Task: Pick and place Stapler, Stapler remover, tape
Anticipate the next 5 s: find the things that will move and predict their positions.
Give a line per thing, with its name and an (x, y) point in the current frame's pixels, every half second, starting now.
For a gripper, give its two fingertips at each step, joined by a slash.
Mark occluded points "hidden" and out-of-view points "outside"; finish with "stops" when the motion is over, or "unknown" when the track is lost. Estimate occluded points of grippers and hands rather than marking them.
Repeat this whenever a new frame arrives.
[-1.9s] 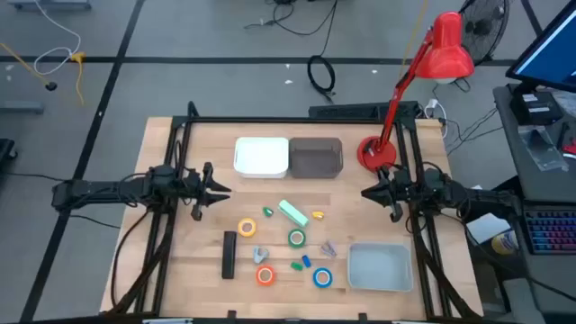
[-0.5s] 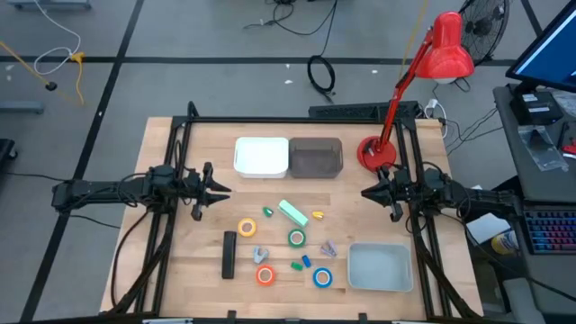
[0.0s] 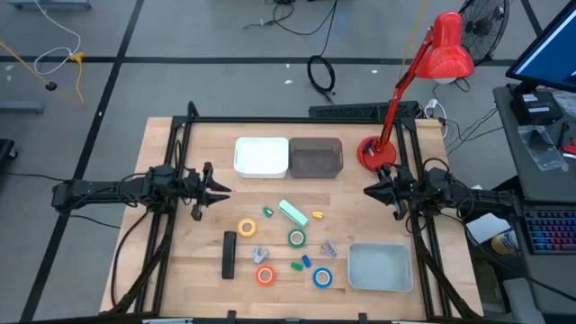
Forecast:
robot's left gripper: (232, 192)/(230, 197) (231, 191)/(230, 197) (224, 168)/(223, 174) (234, 172)/(236, 176) (234, 212)/(239, 213) (222, 240)/(228, 239) (220, 250)/(226, 249) (221, 250)/(226, 249) (218, 254)/(230, 253) (220, 260)/(234, 259) (223, 265)/(237, 264)
robot's right gripper: (364, 192)/(364, 191) (364, 180)/(364, 179) (364, 180)/(364, 179) (364, 180)/(364, 179) (364, 180)/(364, 179) (364, 180)/(364, 179) (364, 180)/(364, 179) (363, 181)/(363, 180) (363, 181)/(363, 180) (364, 180)/(363, 179) (364, 175)/(364, 174)

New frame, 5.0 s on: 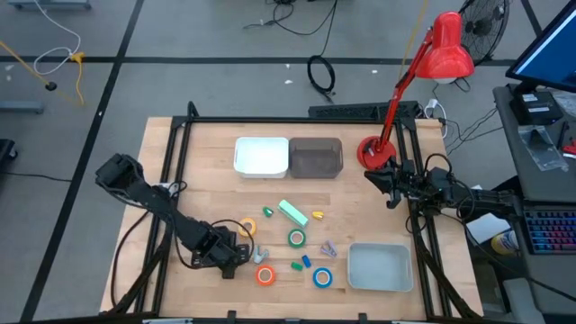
black stapler: (229, 255) (228, 255) (222, 256) (226, 225) (234, 190) (244, 163) (252, 158) (260, 152) stops
robot's left gripper: (223, 265)/(237, 264) (225, 269)/(233, 268) (215, 268)/(224, 267) (214, 239)/(223, 238) (234, 194)/(241, 197) (247, 156)/(253, 163) (254, 136)/(255, 144) (255, 145)/(255, 153) (252, 149)/(252, 157) stops

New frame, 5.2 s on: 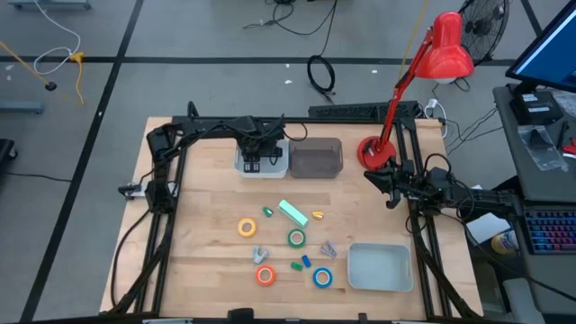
robot's left gripper: (251, 148)/(251, 156) (252, 140)/(251, 152) (248, 141)/(248, 152) (249, 143)/(250, 151) (258, 150)/(258, 158) (257, 151)/(257, 158) (261, 143)/(261, 151) (244, 158)/(246, 165) (224, 142)/(230, 147) (230, 140)/(236, 145) (230, 142)/(235, 146)

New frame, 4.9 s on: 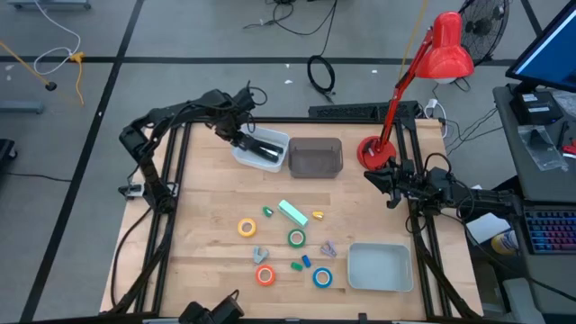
robot's left gripper: (229, 142)/(236, 146) (234, 142)/(234, 143) (229, 148)/(229, 148) (231, 150)/(232, 150) (229, 152)/(230, 152) (233, 158)/(234, 158) (228, 157)/(229, 157) (228, 157)/(230, 157) (225, 157)/(235, 158) (255, 166)/(265, 173) (291, 197)/(291, 211)

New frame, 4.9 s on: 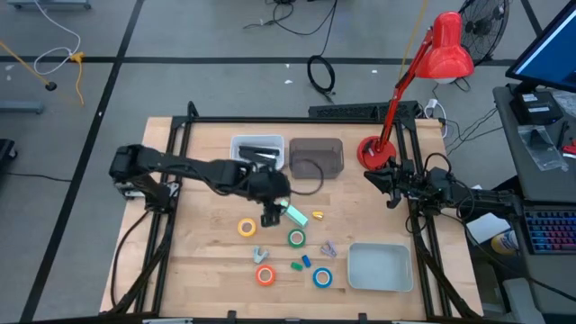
mint green stapler: (292, 213) (292, 213) (292, 213) (294, 206) (296, 199) (278, 172) (259, 155) (256, 157) stops
robot's left gripper: (286, 192)/(287, 207) (299, 202)/(296, 215) (302, 208)/(298, 221) (299, 213)/(296, 224) (303, 201)/(301, 208) (276, 165)/(276, 173) (262, 154)/(262, 160) (257, 156)/(257, 162) (259, 157)/(258, 163) (255, 158)/(254, 164) (254, 161)/(253, 166)

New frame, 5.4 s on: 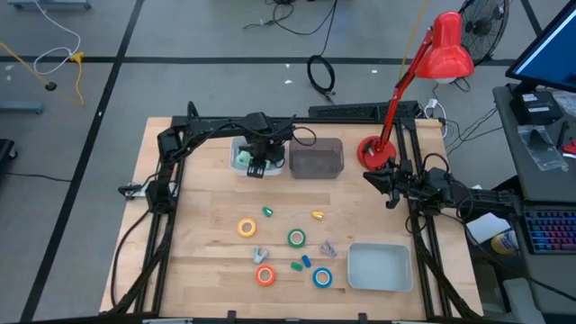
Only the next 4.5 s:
robot's left gripper: (258, 162)/(257, 168) (264, 162)/(263, 167) (262, 154)/(261, 169) (262, 153)/(265, 169) (272, 182)/(267, 200) (273, 195)/(266, 213) (273, 204)/(265, 220) (273, 201)/(265, 217) (273, 205)/(266, 220) (274, 208)/(270, 216)

